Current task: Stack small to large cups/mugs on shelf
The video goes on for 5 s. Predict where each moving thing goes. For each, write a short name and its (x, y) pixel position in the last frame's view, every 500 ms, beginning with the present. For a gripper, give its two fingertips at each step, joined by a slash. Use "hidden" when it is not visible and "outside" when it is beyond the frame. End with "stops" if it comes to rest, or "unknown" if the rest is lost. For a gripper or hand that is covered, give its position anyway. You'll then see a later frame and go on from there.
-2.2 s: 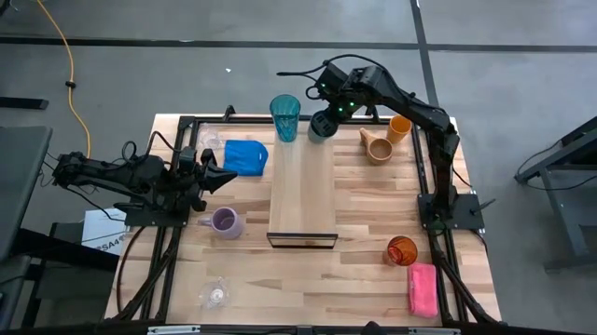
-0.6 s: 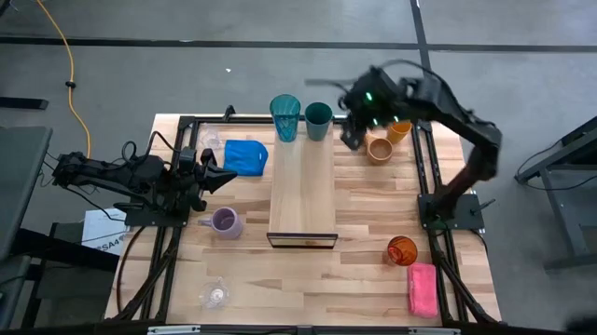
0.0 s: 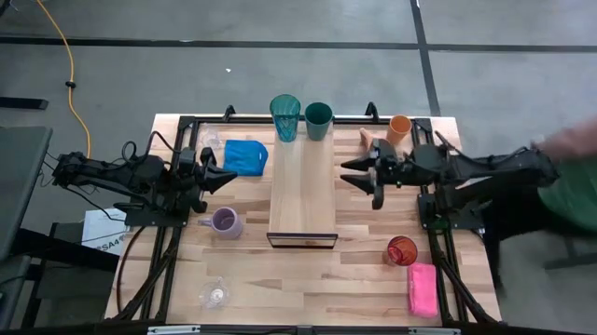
robot's right gripper: (340, 177)/(340, 166) (338, 182)/(339, 171) (338, 182)/(339, 171) (338, 182)/(339, 171) (338, 182)/(339, 171) (339, 181)/(339, 169) (339, 181)/(339, 169) (340, 188)/(340, 176) (387, 236)/(386, 226) (405, 249)/(405, 235) (404, 247)/(404, 234)

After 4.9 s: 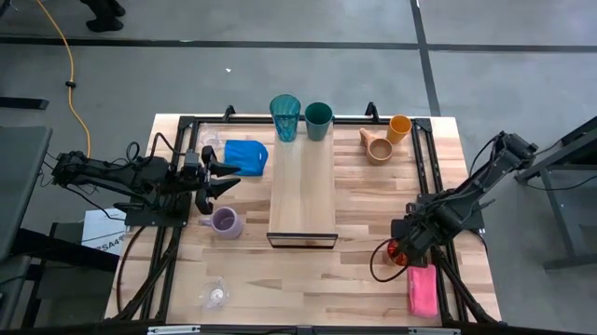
translucent red cup: (400, 251) (401, 251) (391, 248) (353, 215) (337, 200) (333, 192) (330, 189) (332, 163) (330, 146) (324, 147) (323, 148)
robot's right gripper: (404, 248)/(404, 234) (402, 245)/(403, 238) (391, 232)/(391, 232) (353, 195)/(353, 195) (340, 189)/(340, 189) (337, 177)/(337, 177) (336, 174)/(336, 174) (343, 149)/(343, 149) (337, 140)/(337, 140) (333, 144)/(333, 144) (331, 143)/(334, 142)

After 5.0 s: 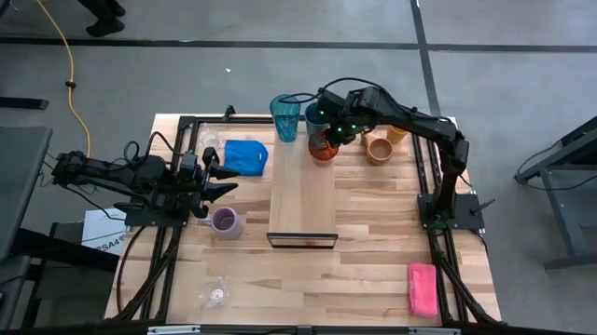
robot's right gripper: (331, 143)/(334, 142) (324, 139)/(330, 137) (325, 133)/(331, 131) (330, 139)/(335, 135) (356, 181)/(359, 175) (363, 184)/(364, 178) (362, 184)/(362, 177) (362, 184)/(362, 177) (373, 146)/(376, 143) (397, 125)/(403, 127) (408, 125)/(413, 129)

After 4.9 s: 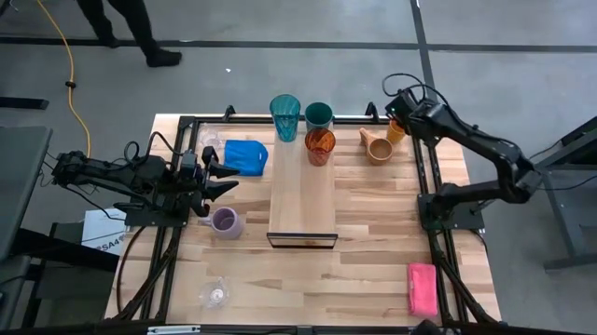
orange plastic cup: (398, 129) (398, 129) (398, 130) (399, 128) (401, 116) (400, 128) (382, 160) (359, 173) (352, 182) (337, 224) (330, 263)
robot's right gripper: (408, 123)/(413, 127) (405, 130)/(409, 134) (403, 132)/(407, 136) (404, 133)/(405, 133) (409, 124)/(409, 124) (415, 123)/(415, 123) (387, 157)/(387, 157) (367, 160)/(367, 160) (368, 160)/(368, 160) (335, 216)/(335, 216) (324, 252)/(324, 252)

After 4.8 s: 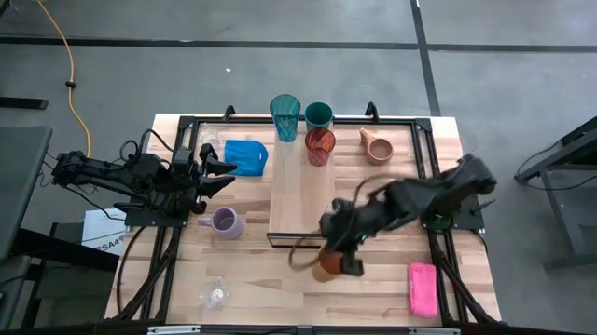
orange plastic cup: (330, 263) hidden hidden hidden hidden hidden (307, 290) stops
robot's right gripper: (327, 250)/(327, 250) (320, 265)/(320, 265) (312, 271)/(312, 271) (316, 281)/(316, 281) (315, 278)/(315, 278) (313, 279)/(313, 279) (311, 281)/(315, 276) (311, 281)/(318, 270) (355, 262)/(362, 250) (355, 211)/(356, 205) (373, 163)/(372, 153)

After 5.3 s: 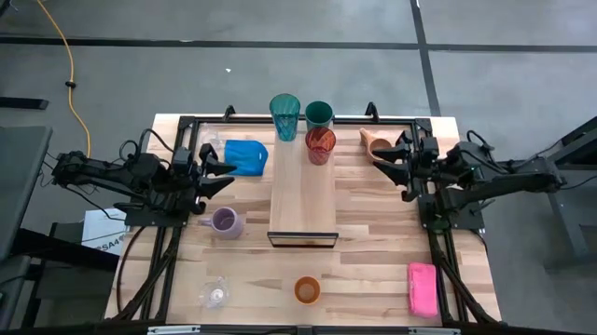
orange plastic cup: (307, 290) (307, 290) (307, 290) (307, 290) (307, 290) (307, 290) (306, 290) (304, 287) (288, 261) (254, 203) (244, 178)
robot's left gripper: (237, 169)/(234, 180) (270, 210)/(268, 222) (280, 277)/(283, 288) (289, 286)/(297, 293) (292, 283)/(301, 289) (294, 285)/(303, 291) (298, 285)/(299, 285) (301, 281)/(301, 281) (284, 238)/(284, 238) (246, 190)/(246, 190) (238, 165)/(238, 165)
robot's right gripper: (373, 161)/(372, 152) (369, 165)/(369, 156) (368, 167)/(368, 158) (367, 169)/(367, 160) (367, 169)/(367, 160) (367, 168)/(367, 159) (367, 168)/(367, 159) (367, 169)/(367, 160) (367, 169)/(367, 160) (367, 168)/(366, 159) (357, 172)/(357, 163)

